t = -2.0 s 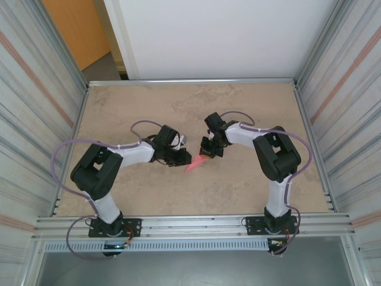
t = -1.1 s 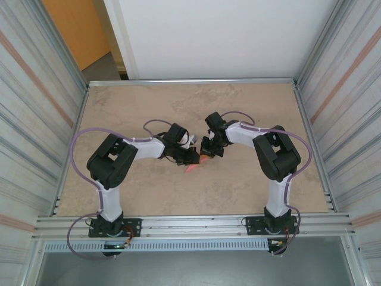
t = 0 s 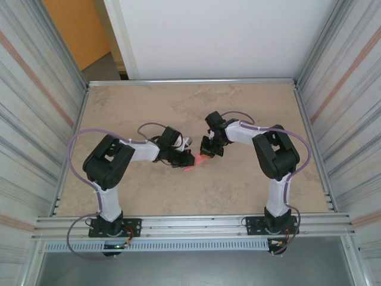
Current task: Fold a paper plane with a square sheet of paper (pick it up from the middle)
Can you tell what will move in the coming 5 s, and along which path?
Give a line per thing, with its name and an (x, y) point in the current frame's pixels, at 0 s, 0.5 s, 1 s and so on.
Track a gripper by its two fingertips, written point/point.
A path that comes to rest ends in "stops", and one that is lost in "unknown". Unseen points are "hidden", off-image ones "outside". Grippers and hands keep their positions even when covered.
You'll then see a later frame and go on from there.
robot's left gripper: (194, 165)/(195, 165) (184, 173)/(185, 173) (185, 166)/(186, 166) (197, 161)/(197, 161) (196, 162)/(196, 162) (196, 162)/(196, 162) (195, 163)/(196, 163) (195, 163)/(195, 163) (195, 163)/(195, 163) (196, 161)/(197, 161) (200, 159)/(201, 159)
robot's right gripper: (203, 156)/(204, 156) (203, 156)/(204, 156) (203, 156)/(204, 156) (203, 155)/(203, 156) (202, 148)/(203, 149) (200, 156)/(201, 156) (202, 156)/(202, 156) (218, 146)/(218, 147) (215, 139)/(216, 139) (204, 154)/(204, 154) (203, 154)/(204, 154)

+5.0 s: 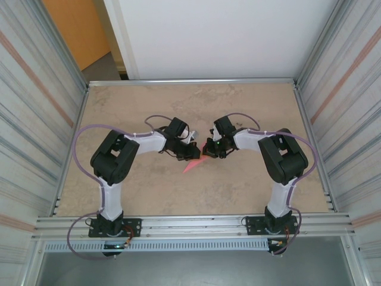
pink folded paper plane: (203, 154) (203, 154) (203, 154) (203, 154) (203, 154) (203, 153) (203, 153) (201, 152) (177, 144) (188, 152) (190, 154)
robot's left gripper: (200, 159)/(201, 159) (193, 166)/(194, 166) (176, 168)/(181, 167) (150, 150)/(166, 147) (144, 150)/(163, 147) (144, 150)/(162, 148) (144, 151)/(162, 149) (142, 151)/(160, 147) (146, 145)/(160, 137) (162, 155)/(173, 149) (176, 155)/(183, 152)
robot's right gripper: (203, 154)/(204, 154) (204, 154)/(204, 154) (201, 146)/(206, 148) (203, 144)/(216, 149) (198, 146)/(211, 154) (203, 151)/(213, 158) (205, 154)/(210, 158) (206, 149)/(206, 149) (185, 142)/(185, 143) (194, 151)/(194, 152) (195, 151)/(196, 152)

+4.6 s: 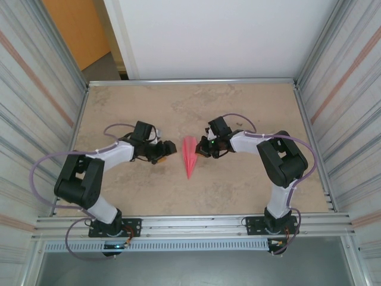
robot's left gripper: (167, 157)/(176, 152) (177, 154)/(183, 151) (182, 151)/(183, 151) (178, 154)/(179, 153) (176, 156)/(178, 155) (174, 156)/(177, 155) (182, 157)/(186, 155) (183, 155)/(188, 153) (186, 162)/(193, 160) (184, 161)/(192, 159) (181, 160)/(193, 159)

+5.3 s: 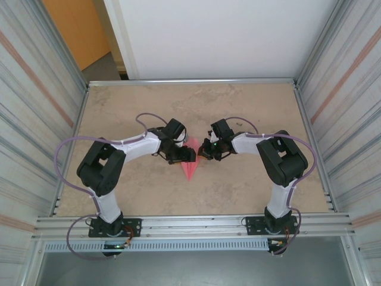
pink folded paper plane: (190, 156) (191, 156) (191, 157) (190, 157) (190, 155) (187, 153) (174, 132) (177, 127) (176, 126) (176, 124) (175, 121)
robot's left gripper: (183, 163)/(194, 162) (187, 164)/(196, 163) (189, 164)/(196, 164) (188, 165)/(194, 164) (188, 164)/(192, 164) (184, 158)/(185, 158) (172, 137)/(173, 137) (172, 133)/(175, 133) (171, 134)/(176, 134) (169, 130)/(177, 130) (169, 126)/(178, 127)
robot's right gripper: (198, 155)/(198, 155) (198, 155)/(198, 155) (197, 154)/(197, 154) (196, 152)/(196, 152) (195, 152)/(196, 152) (203, 144)/(209, 148) (209, 144)/(221, 150) (210, 144)/(223, 150) (210, 144)/(223, 150) stops

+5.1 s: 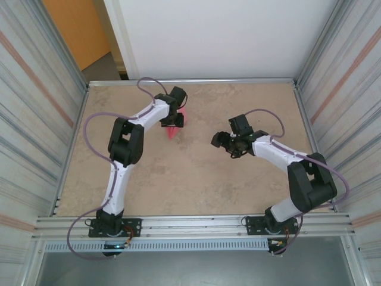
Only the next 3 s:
robot's left gripper: (169, 125)/(179, 125) (147, 113)/(167, 110) (110, 141)/(131, 134) (109, 140)/(130, 137) (118, 135)/(137, 136) stops
robot's right gripper: (215, 143)/(228, 149) (243, 116)/(264, 124) (266, 130)/(288, 137) (267, 130)/(288, 136) (256, 131)/(275, 133) stops

